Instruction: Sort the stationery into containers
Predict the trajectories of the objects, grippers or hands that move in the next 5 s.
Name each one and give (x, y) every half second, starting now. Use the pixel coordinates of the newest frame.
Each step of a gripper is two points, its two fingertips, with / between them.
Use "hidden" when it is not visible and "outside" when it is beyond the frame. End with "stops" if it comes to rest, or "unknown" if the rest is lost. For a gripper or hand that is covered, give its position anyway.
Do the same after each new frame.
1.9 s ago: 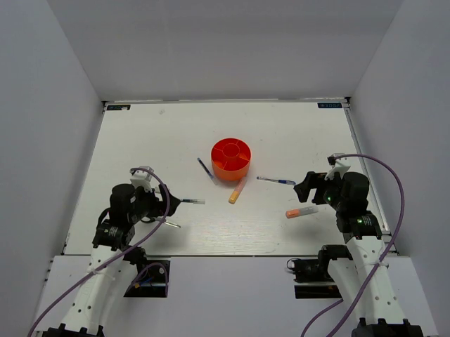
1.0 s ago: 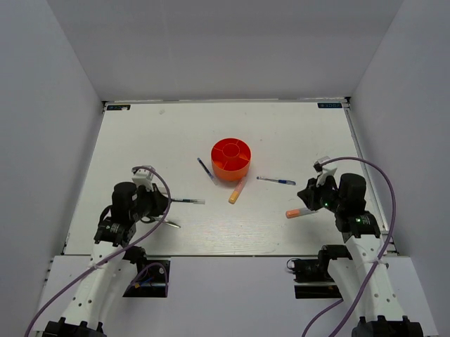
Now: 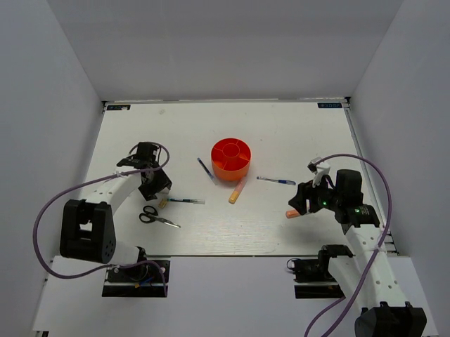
white eraser: (163, 190) (163, 190) (162, 190) (162, 191) (208, 154) (221, 157) (219, 159) (217, 161) stops
robot's left gripper: (157, 196)/(168, 188) (158, 196)/(168, 187) (157, 193)/(164, 185) (161, 188)/(161, 188) (210, 148)/(210, 148) (224, 154)/(224, 154) (220, 155)/(220, 155) (216, 155)/(221, 154) (213, 153)/(213, 153) (160, 200)/(176, 197) (156, 207)/(171, 206)

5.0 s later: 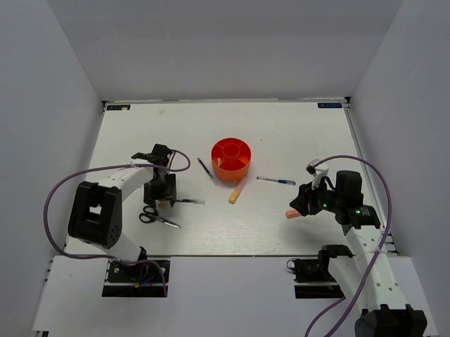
tan eraser: (162, 204) (162, 204) (162, 203) hidden hidden hidden (218, 157) stops
robot's left gripper: (156, 206)/(172, 205) (159, 204)/(169, 204) (161, 205)/(165, 205) (189, 173)/(194, 172) (214, 152)/(218, 150) (217, 152)/(221, 150) (216, 154)/(222, 152) (218, 153)/(218, 153) (169, 199)/(189, 198) (162, 205)/(182, 205) (162, 203)/(182, 204)
robot's right gripper: (290, 203)/(298, 198) (290, 203)/(298, 198) (290, 203)/(298, 198) (293, 201)/(295, 201) (292, 202)/(297, 199) (292, 202)/(297, 199) (292, 202)/(297, 199) (293, 202)/(297, 199) (291, 211)/(298, 199) (295, 219)/(293, 205) (297, 220)/(295, 209)

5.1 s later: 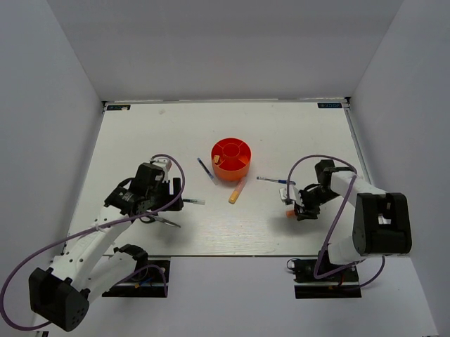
orange-capped grey highlighter: (302, 211) (300, 211) (266, 162) (255, 153) (249, 151) (242, 150) stops
robot's right gripper: (297, 219)/(295, 209) (295, 215)/(294, 211) (260, 160)/(262, 157) (245, 126)/(247, 125) (240, 127)/(241, 127) (239, 135)/(241, 133) (242, 139)/(245, 136) (250, 181)/(247, 172) (248, 203)/(241, 197) (240, 201)/(233, 197) (234, 197)/(227, 193)

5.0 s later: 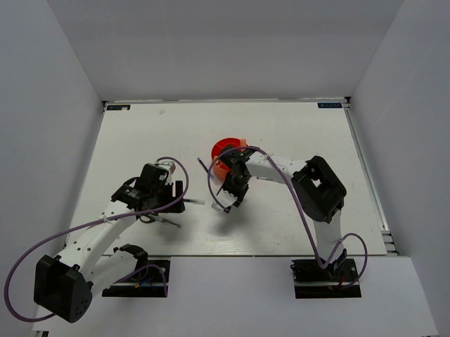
yellow-capped pink highlighter: hidden (250, 196) (246, 192) (242, 172) (245, 145) (242, 141) (244, 148) stops
robot's right gripper: (235, 197)/(227, 193) (245, 205)/(241, 204) (243, 212)/(241, 209) (232, 170)/(233, 166) (237, 133)/(240, 131) (239, 127)/(241, 125) (241, 140)/(243, 138) (242, 144)/(245, 140) (259, 147)/(263, 142) (266, 174)/(267, 172) (265, 183)/(266, 180)

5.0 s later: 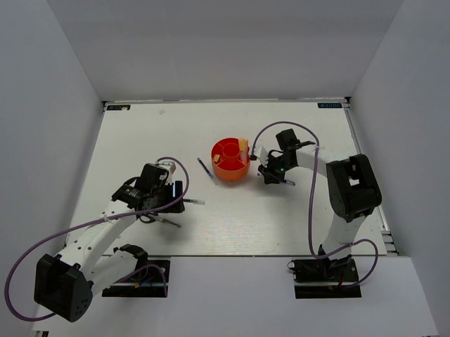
blue and clear pen: (276, 179) (276, 179) (276, 179) (276, 179) (276, 179) (276, 178) (276, 176) (238, 136) (221, 121) (221, 128) (221, 139)
robot's right gripper: (265, 183)/(266, 180) (266, 181)/(266, 181) (266, 185)/(266, 183) (267, 184)/(269, 178) (264, 178)/(267, 171) (267, 177)/(267, 177) (266, 176)/(266, 176) (229, 126)/(229, 126) (214, 111)/(214, 111) (215, 120)/(215, 120) (219, 132)/(219, 131)

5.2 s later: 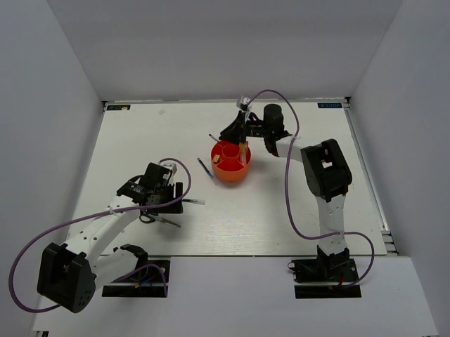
green pen with clear cap: (186, 201) (186, 201) (186, 201) (186, 201) (187, 200) (191, 190) (193, 183) hidden hidden hidden hidden
robot's left gripper: (165, 210)/(182, 210) (175, 210)/(175, 210) (172, 210)/(185, 202) (177, 205)/(184, 194) (176, 205)/(181, 197) (178, 202)/(178, 200) (198, 155)/(199, 154) (214, 144)/(215, 143) (215, 140)/(216, 139) (219, 150)/(223, 149) (215, 154)/(215, 154)
robot's right gripper: (219, 137)/(220, 133) (222, 129)/(223, 125) (246, 139)/(257, 131) (267, 176)/(277, 168) (272, 176)/(282, 170) (276, 175)/(286, 169) (284, 173)/(284, 173) (285, 172)/(285, 172) (288, 172)/(288, 172) (289, 172)/(289, 172) (285, 175)/(295, 170)

